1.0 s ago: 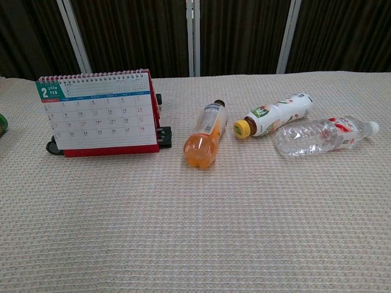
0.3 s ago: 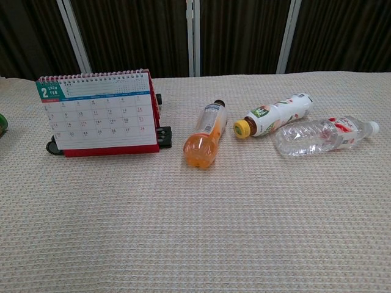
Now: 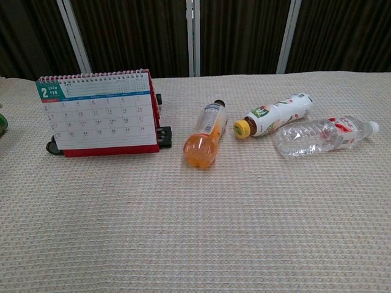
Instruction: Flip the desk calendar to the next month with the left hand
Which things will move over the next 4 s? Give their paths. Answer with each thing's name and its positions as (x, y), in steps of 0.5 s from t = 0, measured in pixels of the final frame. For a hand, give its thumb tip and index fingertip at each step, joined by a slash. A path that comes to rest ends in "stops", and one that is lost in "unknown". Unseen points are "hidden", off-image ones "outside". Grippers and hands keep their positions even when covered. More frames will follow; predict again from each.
red desk calendar: (100, 114) (100, 114) (100, 114) (104, 112) stops
left robot hand: outside (52, 136)/(25, 185) (65, 143)/(42, 189) (85, 132)/(63, 173) (103, 101)/(80, 140) (89, 39)/(78, 85) (80, 48)/(69, 114) (70, 61)/(55, 126) (46, 13)/(38, 95)

